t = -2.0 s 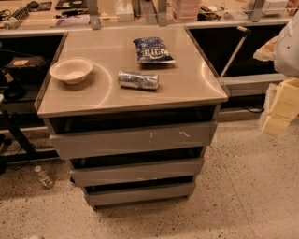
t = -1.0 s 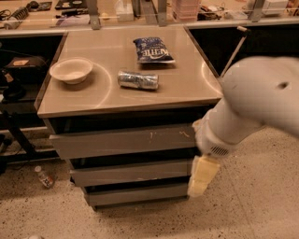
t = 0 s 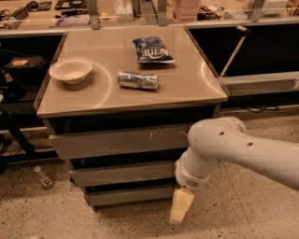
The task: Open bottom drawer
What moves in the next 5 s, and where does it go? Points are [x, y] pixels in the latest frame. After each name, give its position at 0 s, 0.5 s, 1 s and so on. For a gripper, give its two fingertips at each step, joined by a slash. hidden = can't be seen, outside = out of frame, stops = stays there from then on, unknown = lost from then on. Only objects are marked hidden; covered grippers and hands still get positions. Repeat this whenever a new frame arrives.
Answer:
robot gripper: [175, 224]/[171, 217] [167, 235]/[164, 228] [164, 237]/[162, 231] [164, 235]/[161, 229] [163, 232]/[160, 227] [161, 232]/[159, 227] [160, 229]/[158, 224] [160, 224]/[158, 220] [159, 222]/[157, 218] [157, 220]/[155, 216] [158, 218]/[156, 214]

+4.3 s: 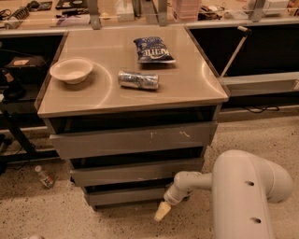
robot gripper: [157, 221]/[155, 217] [158, 218]/[156, 215] [158, 216]/[156, 213] [158, 215]/[156, 211] [158, 213]/[156, 210] [158, 211]/[156, 207] [160, 207]/[158, 203] [161, 205]/[159, 201] [161, 205]/[159, 202] stops

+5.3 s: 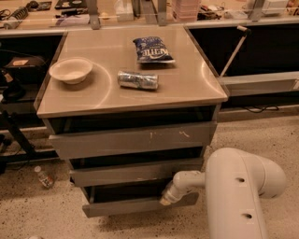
grey drawer: [140, 197] [140, 199] [140, 203] [141, 206] stops
robot gripper: [161, 209]/[159, 205] [161, 212]/[159, 208] [163, 215]/[161, 211] [164, 218]/[162, 214] [164, 218]/[163, 214] [164, 220]/[162, 216] [161, 225]/[159, 221] [163, 228]/[160, 224] [164, 231]/[162, 227] [166, 234]/[163, 230] [167, 234]/[165, 229]

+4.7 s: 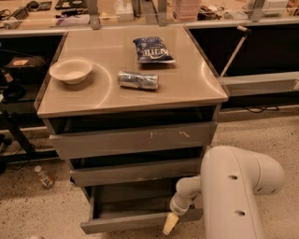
grey drawer: [141, 206] [141, 206] [141, 206] [141, 206] [141, 206] [141, 206] [141, 207] [141, 209] [142, 210] [142, 211] [142, 212]
robot gripper: [166, 235]/[164, 231] [168, 233]/[165, 229] [169, 232]/[167, 228] [172, 229]/[170, 225] [173, 228]/[171, 223] [174, 227]/[171, 223] [175, 229]/[172, 225] [176, 232]/[173, 228] [177, 232]/[174, 228] [177, 235]/[175, 231] [178, 237]/[176, 234]

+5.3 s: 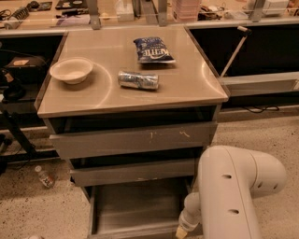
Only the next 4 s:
grey drawer: [142, 213] [142, 215] [143, 216] [143, 217] [143, 218] [143, 219] [143, 221] stops

